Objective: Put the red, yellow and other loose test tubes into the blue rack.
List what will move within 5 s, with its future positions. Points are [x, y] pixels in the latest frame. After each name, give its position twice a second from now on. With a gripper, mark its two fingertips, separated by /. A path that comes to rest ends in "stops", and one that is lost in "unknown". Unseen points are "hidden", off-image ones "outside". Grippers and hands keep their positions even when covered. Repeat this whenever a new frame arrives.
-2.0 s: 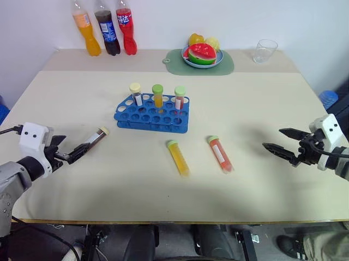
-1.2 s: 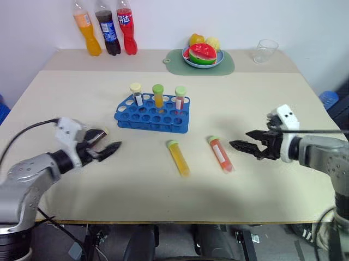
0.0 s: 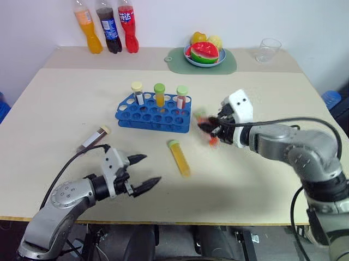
red test tube with green cap: [207, 127] [179, 102] [176, 105] [177, 110] [175, 114] [175, 114] [175, 114] [175, 114] [175, 114] hidden hidden
yellow test tube with green cap: [178, 158] [178, 158] [178, 158] [178, 158] [178, 158] [178, 158] [178, 158] [168, 139] [159, 116] [147, 101] [147, 96]
left gripper: [147, 156]/[161, 177] [129, 130]/[149, 141] [131, 131]/[152, 142] [131, 133]/[152, 144] [127, 137]/[146, 150] [122, 142]/[140, 157] [118, 147]/[134, 165] [118, 147]/[135, 163] [116, 143]/[135, 156] [117, 140]/[138, 151] [117, 141]/[138, 151]
right gripper: [208, 118]/[198, 125] [184, 92]/[172, 96] [180, 96]/[169, 101] [183, 96]/[165, 103] [185, 108]/[165, 119] [184, 127]/[166, 137] [183, 147]/[167, 156] [170, 132]/[158, 138] [162, 108]/[151, 115] [148, 92]/[139, 99] [146, 86]/[138, 92]

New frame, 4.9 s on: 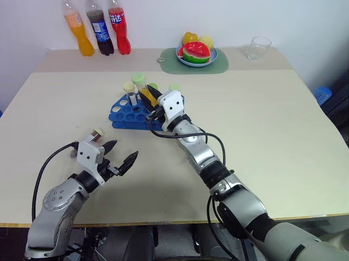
yellow test tube with green cap: [147, 95] [146, 101] [146, 111] [150, 110] [156, 118] [164, 134] [176, 142] [164, 142] [151, 143] [138, 147] [127, 143]
left gripper: [117, 140]/[138, 151] [117, 141]/[139, 152] [117, 143]/[138, 154] [117, 144]/[138, 155] [112, 143]/[134, 153] [105, 139]/[126, 148] [104, 136]/[124, 145] [113, 136]/[133, 144] [125, 130]/[146, 136] [130, 136]/[143, 142] [129, 136]/[135, 140]
right gripper: [147, 85]/[138, 91] [145, 91]/[136, 98] [148, 103]/[138, 109] [151, 102]/[142, 107] [157, 110]/[149, 115] [165, 126]/[158, 130] [177, 134]/[171, 138] [183, 131]/[175, 135] [190, 129]/[182, 136] [185, 136]/[179, 157] [184, 139]/[178, 165]

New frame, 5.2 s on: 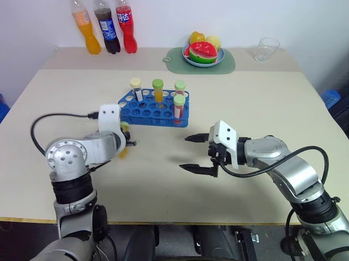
yellow test tube with green cap: [123, 140] [136, 117] [157, 98] [157, 98] [156, 98] [156, 101] [156, 105] [156, 108] stops
left gripper: [127, 134]/[130, 138] [136, 109]/[143, 112] [151, 89]/[162, 90] [152, 89]/[163, 90] [151, 90]/[162, 91] [148, 89]/[164, 91] [145, 88]/[165, 90] [142, 87]/[167, 90] [101, 82]/[127, 87] [99, 130]/[109, 136] [94, 134]/[100, 139]
right gripper: [184, 139]/[179, 165] [190, 133]/[180, 155] [196, 126]/[182, 142] [195, 130]/[180, 146] [189, 135]/[174, 154] [189, 136]/[174, 155] [188, 137]/[174, 155] [188, 138]/[174, 156] [187, 136]/[173, 155] [179, 133]/[167, 156] [181, 135]/[168, 158]

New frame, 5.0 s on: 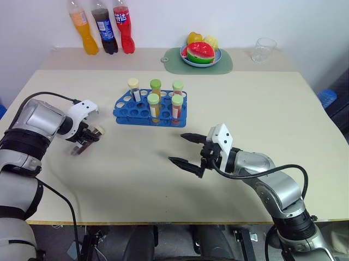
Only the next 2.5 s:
dark brown test tube with cream cap: [88, 141] [110, 117] [140, 88] [135, 97] [136, 104] [136, 106]
left gripper: [94, 134]/[100, 139] [110, 108]/[119, 111] [134, 78]/[147, 78] [116, 81]/[134, 81] [101, 78]/[126, 79] [86, 87]/[113, 91]
right gripper: [181, 135]/[168, 158] [181, 137]/[169, 158] [182, 139]/[170, 159] [188, 135]/[175, 154] [195, 130]/[181, 149] [212, 123]/[198, 143]

